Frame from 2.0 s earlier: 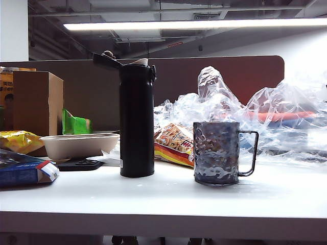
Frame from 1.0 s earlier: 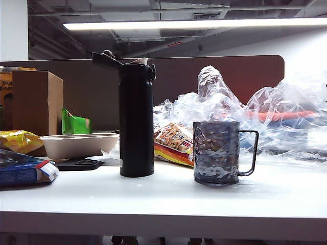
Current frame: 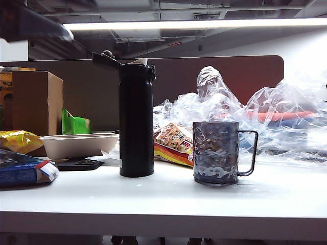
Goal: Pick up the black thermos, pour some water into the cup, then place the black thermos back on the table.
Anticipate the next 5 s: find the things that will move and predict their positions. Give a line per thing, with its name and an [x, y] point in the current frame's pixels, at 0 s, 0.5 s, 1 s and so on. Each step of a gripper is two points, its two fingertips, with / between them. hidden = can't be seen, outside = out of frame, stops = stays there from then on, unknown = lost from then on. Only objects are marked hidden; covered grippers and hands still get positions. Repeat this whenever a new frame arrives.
black thermos: [136, 117] [136, 117] [136, 117] [136, 117] [136, 117] [135, 117] [137, 117] [140, 117] [153, 111] [169, 105] [169, 100]
robot's left gripper: [70, 37]/[97, 13] [89, 99]/[121, 93] [104, 114]/[136, 110] [116, 113]/[146, 109] [119, 117]/[149, 113] [123, 117]/[153, 113] [131, 116]/[152, 113] [132, 115]/[153, 114] [147, 90]/[164, 95] [170, 96]/[176, 116] [167, 90]/[169, 113]
robot's right gripper: outside outside [216, 7]/[256, 23] [216, 13]/[255, 27] [217, 17]/[256, 31] [218, 19]/[257, 33] [218, 20]/[258, 34] [221, 23]/[261, 35] [230, 28]/[271, 36] [243, 60]/[283, 62] [258, 94]/[258, 94]

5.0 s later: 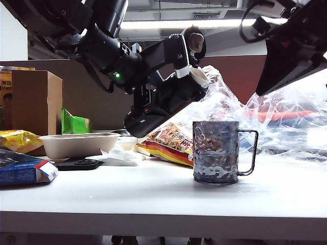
black thermos: [169, 100] [168, 97] [170, 94] [176, 84] [180, 81] [181, 78] [181, 78] [182, 77] [177, 79] [161, 90] [143, 68]
robot's left gripper: [167, 90]/[169, 113] [166, 86]/[167, 111] [169, 84]/[166, 110] [178, 72]/[172, 98] [183, 72]/[174, 98] [184, 67]/[173, 92] [185, 67]/[173, 92] [185, 66]/[173, 92] [174, 71]/[172, 96] [153, 89]/[172, 100] [144, 55]/[166, 52]
robot's right gripper: [258, 94]/[259, 94] [249, 101]/[250, 101] [249, 100]/[249, 100] [249, 101]/[249, 101] [248, 102]/[248, 102] [248, 102]/[248, 102] [248, 102]/[248, 102] [249, 103]/[249, 103] [251, 80]/[252, 80] [261, 18]/[261, 18] [254, 2]/[255, 3]

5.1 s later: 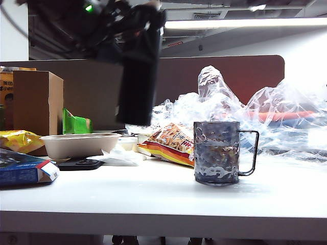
black thermos: [140, 64] [123, 86] [125, 112] [128, 117] [130, 118] stops
robot's left gripper: [133, 63]/[155, 61] [111, 93]/[134, 92] [116, 113]/[139, 112] [115, 112]/[142, 112] [120, 107]/[151, 103] [113, 123]/[144, 113] [96, 70]/[96, 69] [38, 21]/[39, 20] [6, 33]/[6, 32] [7, 105]/[8, 105] [7, 106]/[8, 105]
robot's right gripper: [246, 5]/[247, 5] [190, 47]/[191, 48] [184, 53]/[185, 54] [185, 53]/[185, 54] [185, 53]/[185, 53] [193, 52]/[193, 52] [214, 43]/[214, 44] [263, 13]/[264, 14] [277, 36]/[278, 37] [270, 121]/[271, 121] [283, 152]/[284, 153]

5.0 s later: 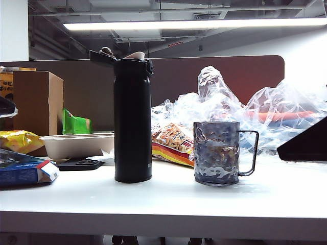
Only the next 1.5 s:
robot's left gripper: [7, 106]/[8, 105] outside outside outside
robot's right gripper: [283, 152]/[284, 153] [310, 101]/[311, 102] outside outside

